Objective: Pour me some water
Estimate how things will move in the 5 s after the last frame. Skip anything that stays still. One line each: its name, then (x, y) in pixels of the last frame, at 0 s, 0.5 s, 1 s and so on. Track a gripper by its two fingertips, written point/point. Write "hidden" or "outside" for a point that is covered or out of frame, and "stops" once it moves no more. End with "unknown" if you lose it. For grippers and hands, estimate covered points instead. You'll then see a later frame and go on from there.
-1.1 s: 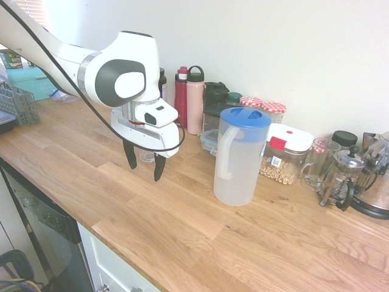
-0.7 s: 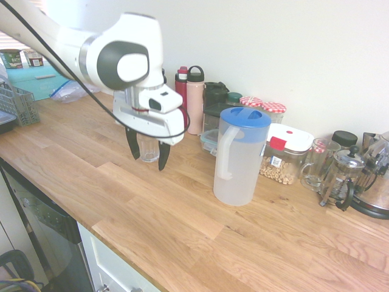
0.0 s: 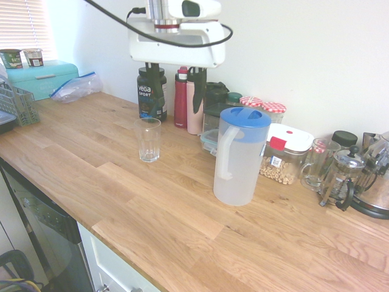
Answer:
translucent pitcher with blue lid: (240, 156) (240, 156) (240, 156) (240, 156) (236, 155) (231, 154) (231, 142) (205, 114) (184, 112) (177, 120) (169, 128)
gripper: (196, 110)/(165, 104) (234, 128)/(199, 119) (240, 144)/(208, 133) (236, 150)/(210, 141) (228, 151)/(214, 146) (222, 148)/(219, 147) (223, 120)/(220, 119) (197, 92)/(194, 91) (172, 85)/(169, 85) (168, 88)/(165, 88) (167, 97)/(164, 97)

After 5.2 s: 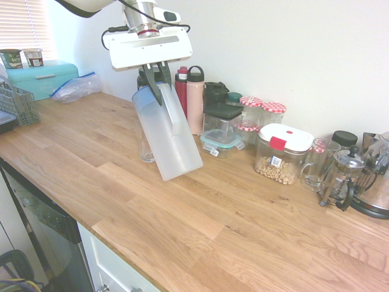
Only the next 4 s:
translucent pitcher with blue lid: (167, 131) (167, 135) (168, 136) (167, 138) (171, 133) (194, 138) (223, 149) (237, 154) (245, 158)
gripper: (167, 99)/(164, 100) (165, 103)/(162, 104) (166, 101)/(163, 102) (166, 104)/(163, 105) (171, 98)/(168, 99) (208, 117)/(204, 118) (229, 133)/(225, 132) (243, 136)/(239, 135) (241, 148)/(238, 146)

